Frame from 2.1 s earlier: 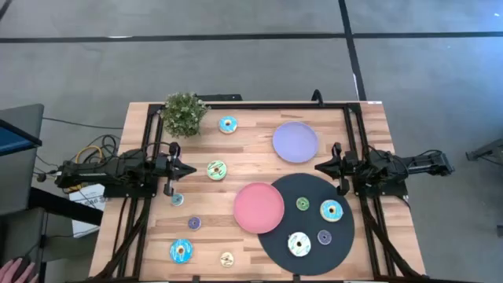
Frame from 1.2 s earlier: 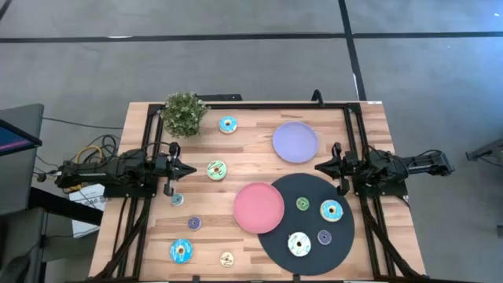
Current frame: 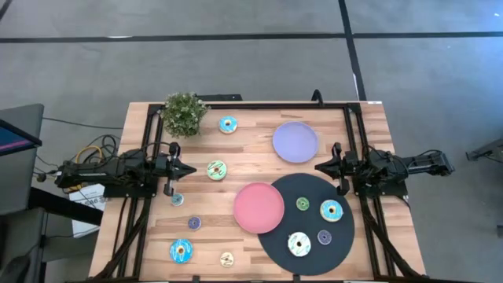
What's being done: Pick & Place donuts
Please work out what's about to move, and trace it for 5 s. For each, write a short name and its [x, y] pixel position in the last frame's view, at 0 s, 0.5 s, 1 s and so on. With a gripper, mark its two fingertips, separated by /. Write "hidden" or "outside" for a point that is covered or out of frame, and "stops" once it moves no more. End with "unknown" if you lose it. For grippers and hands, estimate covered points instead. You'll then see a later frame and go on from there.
robot's left gripper: [197, 171]/[197, 171] [197, 167]/[197, 167] [193, 160]/[193, 161] [209, 146]/[209, 158] [235, 136]/[245, 147] [236, 124]/[246, 134] [229, 121]/[239, 129] [229, 127]/[239, 135] [228, 126]/[238, 133] [229, 127]/[236, 132] [232, 128]/[237, 132]

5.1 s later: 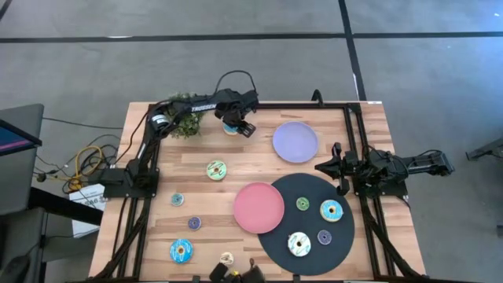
blue iced donut: [232, 127] [266, 126] [287, 130] [292, 133] stops
robot's left gripper: [235, 127]/[241, 131] [279, 131]/[283, 136] [287, 134]/[292, 139] [293, 135]/[297, 140] [286, 131]/[292, 139] [289, 120]/[293, 127] [288, 141]/[288, 141] [297, 166]/[297, 166] [282, 175]/[282, 175] [231, 168]/[231, 168] [197, 161]/[197, 161]
robot's right gripper: [315, 167]/[315, 167] [315, 167]/[315, 167] [315, 167]/[315, 167] [315, 167]/[315, 167] [315, 167]/[315, 167] [315, 167]/[315, 167] [315, 167]/[315, 167] [315, 167]/[315, 167] [319, 150]/[319, 150] [295, 160]/[295, 160] [303, 195]/[306, 193]

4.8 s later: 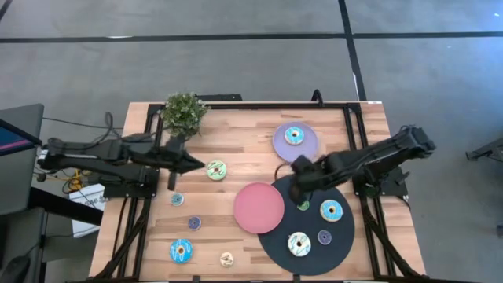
small green donut: [303, 204] hidden hidden hidden hidden hidden hidden hidden hidden hidden [263, 194]
robot's left gripper: [204, 165]/[204, 165] [197, 161]/[197, 161] [202, 161]/[202, 161] [204, 161]/[204, 161] [204, 161]/[204, 161] [203, 164]/[203, 164] [203, 165]/[203, 165] [203, 164]/[203, 164] [207, 157]/[209, 163] [219, 155]/[225, 161] [218, 166]/[228, 171]
robot's right gripper: [301, 183]/[301, 183] [300, 203]/[309, 196] [297, 208]/[310, 199] [297, 210]/[307, 202] [299, 206]/[305, 202] [265, 200]/[271, 195] [260, 199]/[266, 192] [262, 198]/[270, 189] [286, 191]/[291, 182] [322, 197]/[325, 192] [332, 194]/[334, 190]

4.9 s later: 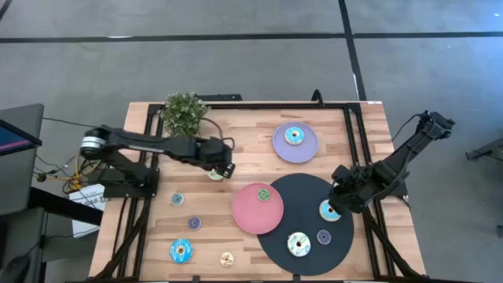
light green striped donut: [216, 170] [216, 170] [216, 170] [216, 170] [216, 170] [217, 171] [238, 154] [285, 146] [283, 147] [281, 146] [279, 145]
robot's left gripper: [216, 162]/[225, 167] [218, 171]/[228, 175] [218, 168]/[227, 171] [216, 171]/[226, 173] [216, 170]/[225, 172] [221, 171]/[226, 173] [246, 153]/[250, 155] [286, 150]/[288, 153] [283, 150]/[286, 153] [283, 143]/[285, 147] [280, 142]/[285, 149]

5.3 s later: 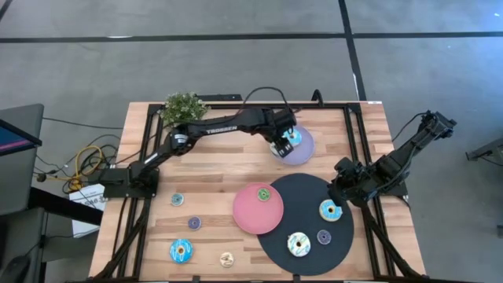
small purple donut: [324, 237] [324, 237] [324, 237] [324, 237] hidden hidden hidden hidden hidden [289, 208] hidden
robot's left gripper: [279, 136]/[285, 144] [274, 156]/[274, 157] [271, 188]/[271, 188] [235, 199]/[235, 199] [206, 196]/[206, 196] [205, 192]/[205, 192] [207, 188]/[207, 188] stops
robot's right gripper: [328, 186]/[331, 182] [326, 187]/[329, 184] [308, 179]/[311, 177] [295, 204]/[298, 202] [312, 241]/[325, 239] [316, 239]/[333, 238] [316, 242]/[332, 240] [318, 240]/[330, 238] [316, 233]/[324, 231] [266, 211]/[272, 206] [269, 213]/[277, 207]

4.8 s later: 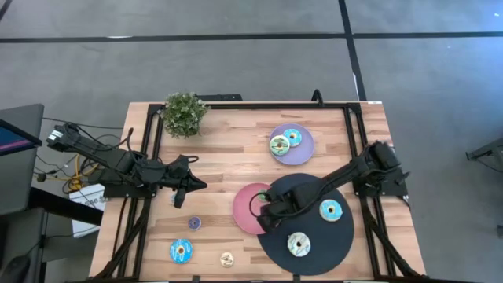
small blue donut: [177, 199] [177, 199] [177, 199] hidden hidden hidden hidden hidden hidden [218, 193] hidden
robot's left gripper: [207, 186]/[207, 186] [209, 183]/[209, 184] [203, 183]/[205, 191] [177, 180]/[185, 190] [175, 189]/[182, 200] [176, 190]/[183, 202] [174, 192]/[181, 204] [173, 195]/[180, 206] [174, 196]/[179, 205] [197, 195]/[202, 202] [248, 185]/[253, 193]
robot's right gripper: [269, 216]/[276, 211] [269, 212]/[279, 205] [284, 204]/[294, 196] [296, 195]/[307, 187] [295, 199]/[306, 191] [295, 198]/[307, 191] [296, 198]/[307, 191] [296, 198]/[307, 191] [296, 198]/[307, 191] [310, 191]/[321, 182] [330, 181]/[339, 174]

